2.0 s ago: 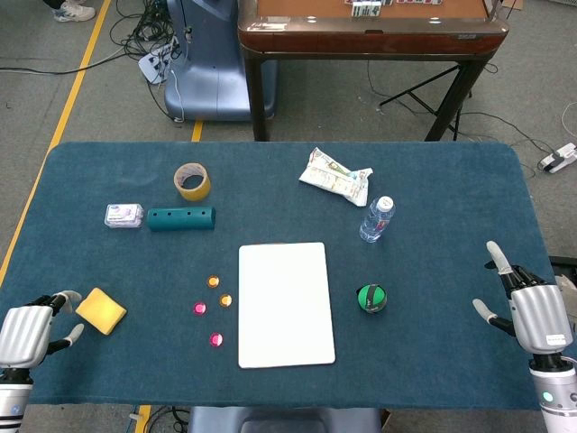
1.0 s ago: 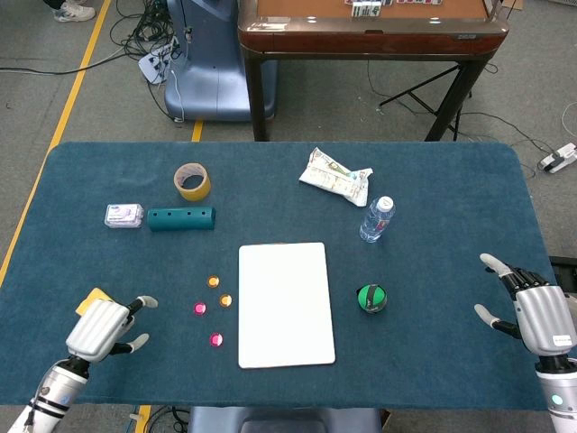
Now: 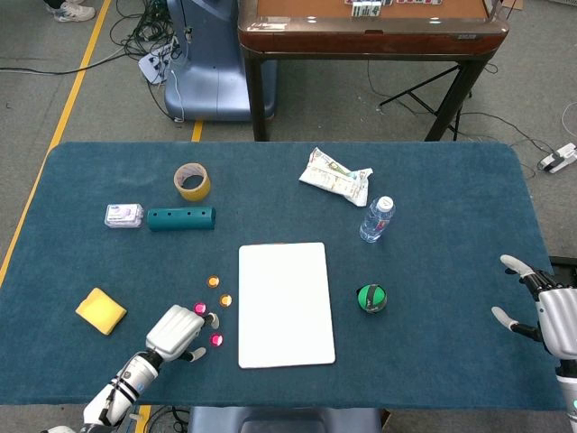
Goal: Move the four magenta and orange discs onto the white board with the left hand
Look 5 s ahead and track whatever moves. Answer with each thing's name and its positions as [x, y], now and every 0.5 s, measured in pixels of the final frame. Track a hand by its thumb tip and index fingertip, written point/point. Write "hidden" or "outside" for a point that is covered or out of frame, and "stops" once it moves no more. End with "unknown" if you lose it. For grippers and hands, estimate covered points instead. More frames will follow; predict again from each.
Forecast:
magenta disc: [215, 339] [215, 339] [215, 339] [215, 339] [215, 339] [215, 340] [218, 338] [234, 336] [263, 338] [279, 326] [279, 326]
left robot hand: [204, 350]/[215, 327] [210, 352]/[219, 330] [213, 351]/[221, 331] [213, 349]/[221, 329] [214, 350]/[221, 332] [215, 350]/[221, 333] [218, 346]/[224, 331] [234, 345]/[241, 329] [262, 348]/[271, 332] [257, 346]/[276, 317] [211, 320]/[221, 297]
right robot hand: [494, 309]/[502, 258] [491, 309]/[499, 258] [492, 309]/[499, 258] [492, 309]/[499, 257] [492, 309]/[500, 257] [492, 309]/[500, 257] [493, 309]/[501, 257] [501, 311]/[512, 259] [518, 316]/[536, 262] [518, 316]/[535, 262] [510, 313]/[525, 261]

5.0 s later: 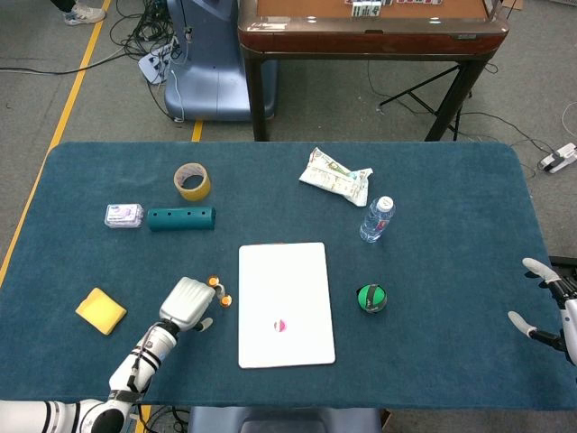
magenta disc: hidden [199, 308] [199, 308] [199, 308] [201, 307] [213, 305] [248, 302] [272, 304] [280, 305] stops
left robot hand: [211, 320]/[221, 297] [201, 319]/[209, 298] [199, 317]/[205, 299] [198, 317]/[204, 300] [200, 316]/[204, 300] [212, 313]/[217, 298] [246, 311]/[253, 294] [270, 312]/[278, 296] [276, 313]/[286, 295] [264, 312]/[275, 292] [243, 311]/[252, 293]
right robot hand: [510, 313]/[525, 261] [507, 312]/[519, 260] [505, 312]/[517, 259] [504, 312]/[516, 259] [505, 312]/[517, 259] [507, 312]/[520, 259] [513, 314]/[529, 261] [521, 315]/[540, 262] [526, 315]/[547, 262] [523, 315]/[542, 262] [518, 315]/[535, 261]

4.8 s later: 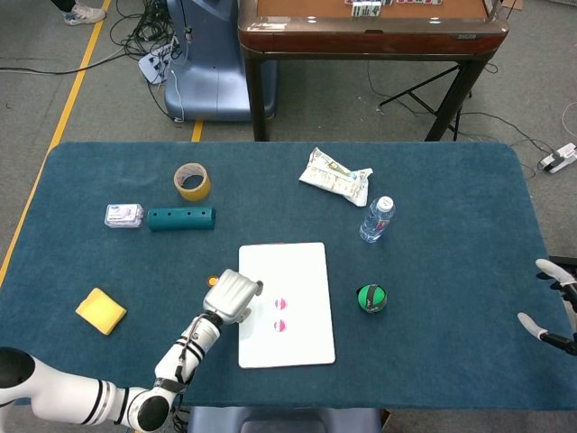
orange disc: hidden [225, 300] [225, 300] [225, 300] [225, 302] [235, 297] [256, 288] [266, 275] [270, 269] stops
left robot hand: [250, 311]/[259, 293] [232, 310]/[241, 292] [225, 310]/[232, 292] [223, 310]/[230, 293] [224, 311]/[230, 296] [234, 306]/[240, 290] [256, 297]/[262, 281] [265, 284]/[273, 267] [265, 278]/[274, 258] [260, 277]/[270, 253] [232, 284]/[240, 263]

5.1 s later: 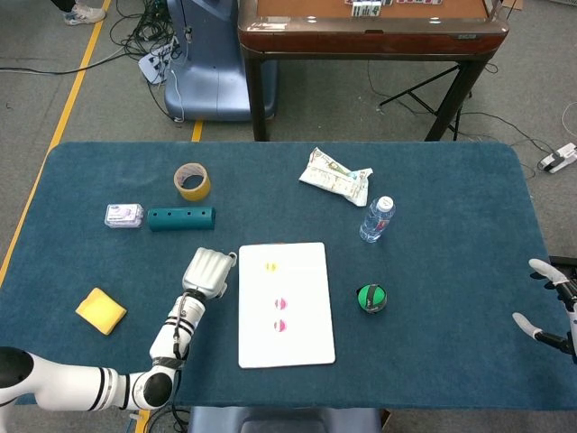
orange disc: hidden [213, 281] [212, 283] [219, 281] [239, 278] [268, 279] [267, 280] [263, 282] stops
left robot hand: [225, 285]/[234, 264] [216, 290]/[222, 270] [211, 290]/[217, 274] [217, 289]/[222, 273] [237, 285]/[242, 270] [265, 287]/[272, 271] [263, 288]/[271, 271] [259, 289]/[267, 273] [257, 291]/[265, 274] [252, 291]/[263, 271] [237, 291]/[247, 268]
right robot hand: [515, 315]/[531, 262] [513, 314]/[529, 262] [512, 314]/[527, 261] [513, 314]/[528, 261] [517, 315]/[534, 262] [526, 317]/[546, 263] [531, 317]/[553, 263] [531, 317]/[553, 263] [530, 316]/[552, 263] [528, 316]/[550, 262] [522, 316]/[541, 262]

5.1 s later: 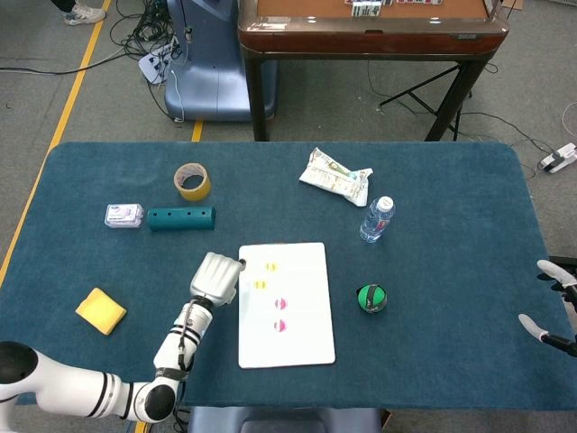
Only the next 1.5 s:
left robot hand: [234, 290]/[243, 267] [170, 283]/[179, 255] [116, 307]/[122, 273] [86, 327]/[87, 292]
right robot hand: [520, 316]/[539, 262] [508, 314]/[522, 261] [500, 311]/[510, 258] [495, 309]/[504, 257]

